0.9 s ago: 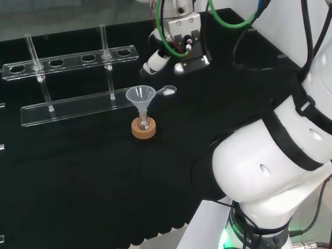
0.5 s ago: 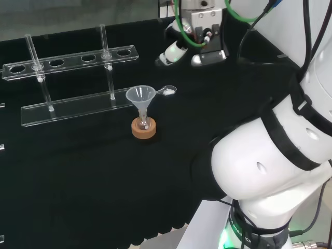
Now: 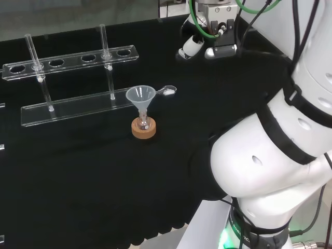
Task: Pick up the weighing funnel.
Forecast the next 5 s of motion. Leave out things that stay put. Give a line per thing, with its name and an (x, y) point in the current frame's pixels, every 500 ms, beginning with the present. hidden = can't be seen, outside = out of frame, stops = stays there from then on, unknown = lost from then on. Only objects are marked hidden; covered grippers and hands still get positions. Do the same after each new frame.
robot's hand: (186, 44) (192, 54) (189, 62) (179, 67) (173, 74) (171, 81) (171, 84) (171, 84) (167, 86) stops

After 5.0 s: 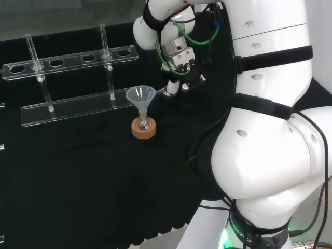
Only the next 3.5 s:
glass weighing funnel with white powder: (165, 91) (165, 91) (165, 90) (164, 90) (165, 89) (168, 85) (169, 80) (171, 75)
robot's hand: (168, 86) (170, 86) (170, 88) (171, 89) (172, 89) (176, 83) (179, 79) (180, 73)

